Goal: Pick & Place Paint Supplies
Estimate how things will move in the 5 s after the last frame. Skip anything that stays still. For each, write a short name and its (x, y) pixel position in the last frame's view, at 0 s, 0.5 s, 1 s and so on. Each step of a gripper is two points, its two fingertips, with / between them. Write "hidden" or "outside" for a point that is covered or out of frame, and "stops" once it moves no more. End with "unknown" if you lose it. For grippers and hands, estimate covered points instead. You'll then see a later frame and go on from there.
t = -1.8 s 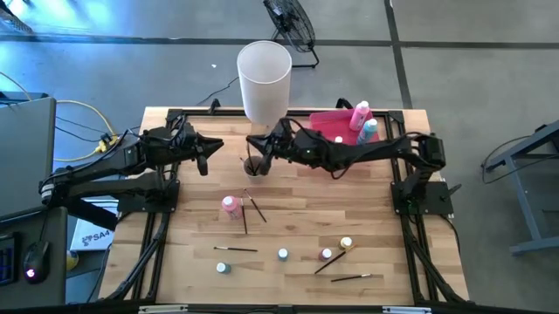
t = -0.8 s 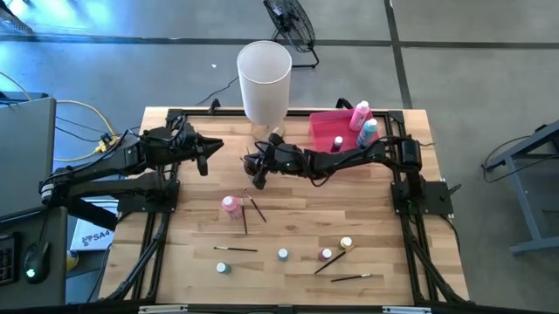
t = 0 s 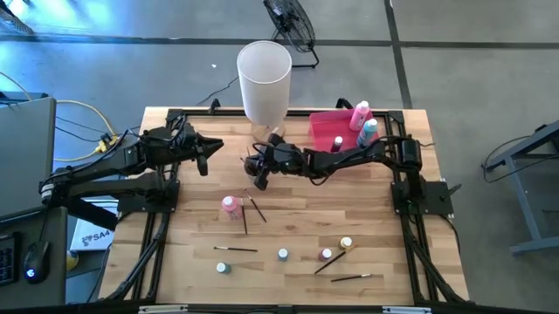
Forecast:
robot's left gripper: (222, 141)/(223, 143) (222, 141)/(223, 143) (222, 141)/(223, 143) (222, 141)/(223, 143) (222, 141)/(223, 143) (223, 143)/(224, 145) (223, 143)/(224, 145) (224, 148)/(225, 151) (223, 166)/(223, 169) (214, 160)/(214, 160) (221, 188)/(221, 188)
robot's right gripper: (247, 159)/(247, 159) (245, 152)/(249, 143) (275, 128)/(279, 119) (295, 134)/(295, 133) (294, 135)/(294, 135) (291, 142)/(291, 142) (291, 152)/(291, 152) (292, 152)/(292, 152) (292, 149)/(292, 149) (292, 147)/(292, 147) (293, 144)/(293, 144)

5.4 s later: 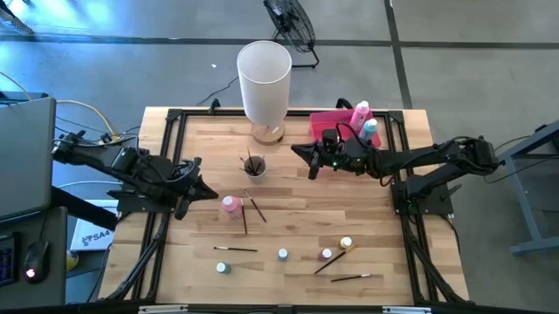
robot's left gripper: (218, 196)/(218, 196) (220, 183)/(221, 188) (222, 183)/(223, 194) (222, 187)/(223, 198) (228, 197)/(228, 208) (232, 199)/(232, 210) stops
robot's right gripper: (291, 148)/(291, 148) (289, 159)/(289, 159) (290, 155)/(290, 155) (290, 155)/(290, 155) (290, 155)/(290, 155) (290, 155)/(290, 155) (290, 155)/(290, 155) (290, 155)/(290, 155) (290, 155)/(290, 155) (290, 155)/(290, 155) (290, 160)/(290, 160)

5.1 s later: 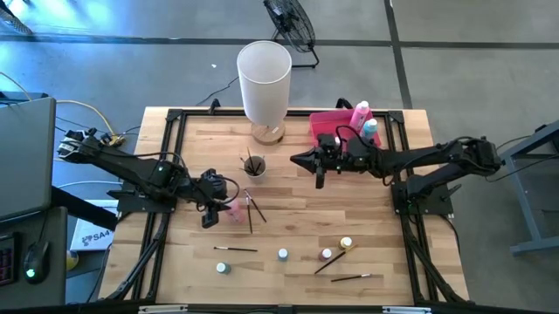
pink paint bottle: (232, 208) (233, 201) (247, 198) (267, 196) (282, 192) (289, 188) (295, 183) stops
robot's left gripper: (230, 201)/(231, 208) (229, 190)/(230, 197) (240, 188)/(242, 195) (266, 190)/(268, 195) (291, 179)/(294, 185) (297, 174)/(300, 181) stops
robot's right gripper: (291, 159)/(291, 159) (301, 162)/(301, 162) (310, 162)/(310, 162) (311, 167)/(311, 167) (312, 174)/(312, 174) (314, 179)/(314, 179) stops

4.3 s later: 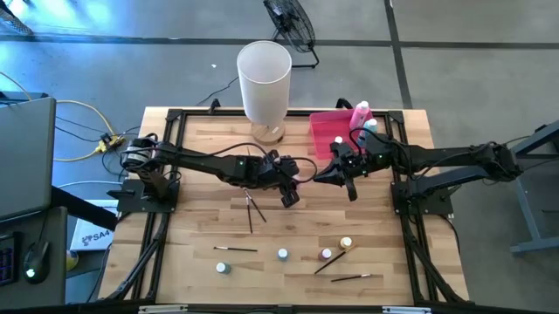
robot's left gripper: (295, 172)/(300, 182) (295, 172)/(300, 183) (293, 168)/(299, 180) (283, 165)/(288, 178) (264, 157)/(269, 169) (226, 147)/(230, 159) (196, 140)/(198, 152) stops
robot's right gripper: (314, 179)/(314, 179) (314, 179)/(314, 179) (313, 179)/(313, 179) (312, 174)/(312, 174) (311, 164)/(311, 164) (311, 151)/(311, 151) stops

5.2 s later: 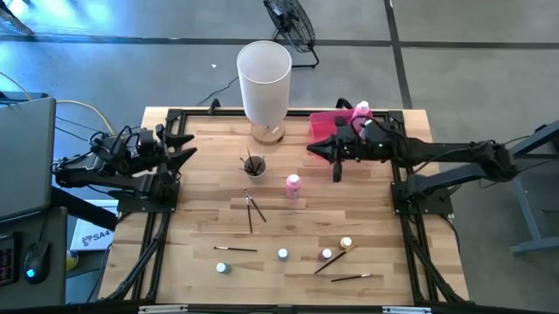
robot's right gripper: (307, 149)/(307, 149) (299, 163)/(299, 163) (297, 170)/(297, 170) (291, 174)/(291, 174) (292, 168)/(292, 166) (293, 182)/(293, 171) (290, 185)/(291, 175) stops

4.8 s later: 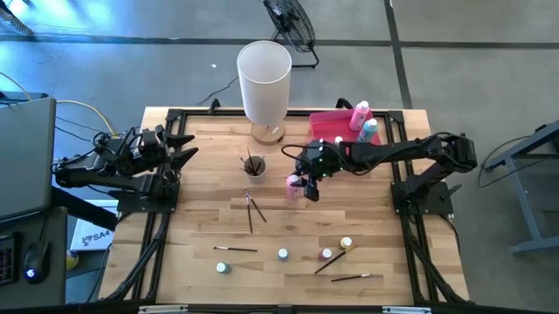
pink paint bottle: (293, 188) (293, 187) (292, 187) (293, 184) (299, 167) (313, 141) (329, 119) (339, 112) (342, 114) stops
robot's right gripper: (291, 185)/(291, 178) (290, 182)/(291, 175) (289, 181)/(290, 175) (290, 179)/(291, 173) (296, 162)/(298, 156) (315, 132)/(318, 127) (329, 110)/(334, 106) (340, 101)/(345, 99) (339, 104)/(345, 102) stops

